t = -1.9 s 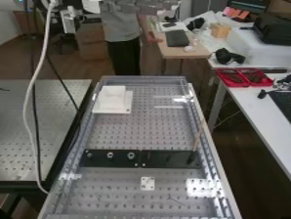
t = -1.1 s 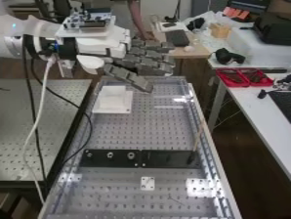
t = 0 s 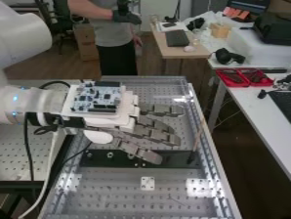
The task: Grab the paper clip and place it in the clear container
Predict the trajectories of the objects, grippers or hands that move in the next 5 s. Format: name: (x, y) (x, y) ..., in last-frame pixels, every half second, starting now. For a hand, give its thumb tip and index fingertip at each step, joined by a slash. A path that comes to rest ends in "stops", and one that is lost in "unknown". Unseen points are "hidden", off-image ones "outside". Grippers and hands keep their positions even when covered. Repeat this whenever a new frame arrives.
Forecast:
robot hand: (161, 161)/(181, 143) (170, 183)/(184, 165) (175, 197)/(183, 177) (175, 205)/(180, 187) (180, 209)/(181, 191) (180, 210)/(179, 192) (180, 211)/(177, 193) (180, 209)/(176, 191) stops
gloved human hand (left in image): (138, 17)/(141, 22) (140, 26)/(144, 32) (141, 32)/(144, 38) (142, 36)/(145, 42) (143, 39)/(146, 45) (143, 40)/(146, 46) (143, 41)/(145, 47) stops
bare human hand (right in image): (136, 45)/(141, 46) (133, 43)/(137, 45) (132, 43)/(135, 45) outside outside outside outside outside outside outside outside

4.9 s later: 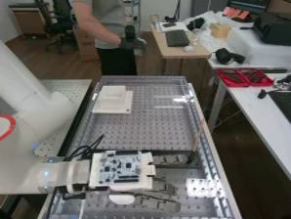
robot hand: (180, 208)/(176, 192) (180, 207)/(176, 191) (180, 207)/(175, 190) (180, 207)/(175, 191) (180, 207)/(175, 190) (179, 207)/(175, 190) (180, 208)/(174, 192) (179, 166)/(171, 153) (177, 114)/(168, 104) (179, 73)/(169, 67) (186, 65)/(178, 60)
gloved human hand (left in image): (143, 41)/(144, 48) (143, 42)/(144, 48) (143, 42)/(144, 48) (143, 42)/(144, 48) (143, 42)/(144, 49) (143, 42)/(144, 49) (143, 42)/(144, 48) (142, 30)/(144, 36) (141, 15)/(144, 20) (143, 7)/(146, 11) (149, 12)/(152, 16)

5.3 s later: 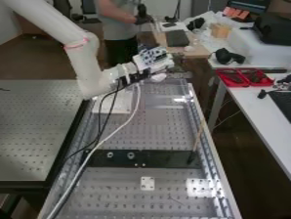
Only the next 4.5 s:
robot hand: (191, 75)/(183, 70) (190, 82)/(184, 77) (189, 90)/(186, 84) (189, 91)/(187, 85) (188, 65)/(189, 60) (187, 51)/(190, 45) (184, 49)/(189, 45) (171, 41)/(185, 41) (144, 36)/(178, 36) (157, 43)/(176, 37)

